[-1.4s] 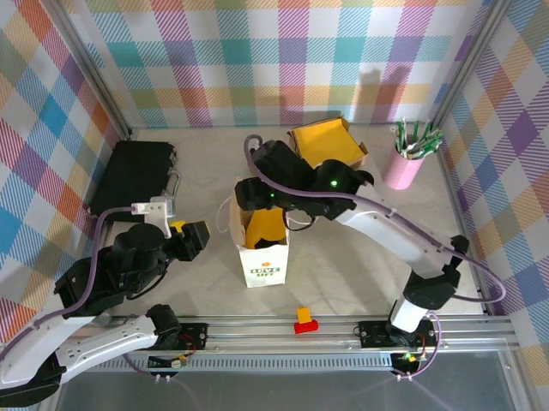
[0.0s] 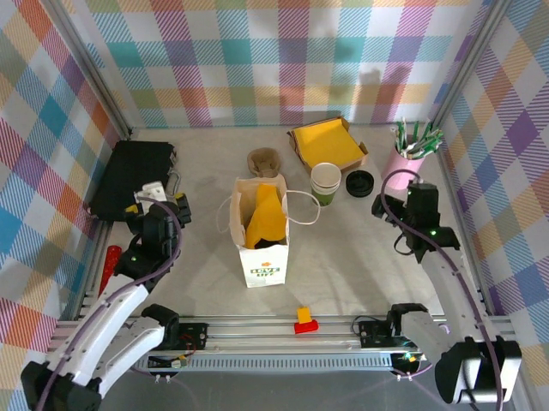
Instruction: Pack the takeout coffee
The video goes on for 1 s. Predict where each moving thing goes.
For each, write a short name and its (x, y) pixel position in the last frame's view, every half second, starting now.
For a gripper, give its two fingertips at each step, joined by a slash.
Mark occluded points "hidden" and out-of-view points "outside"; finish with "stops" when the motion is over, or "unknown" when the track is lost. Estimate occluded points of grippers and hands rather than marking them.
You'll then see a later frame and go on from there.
robot's left gripper: (137, 206)/(173, 197) (154, 224)/(186, 217) (166, 211)/(196, 207)
robot's right gripper: (382, 202)/(412, 213) (367, 213)/(396, 216) (358, 202)/(385, 201)

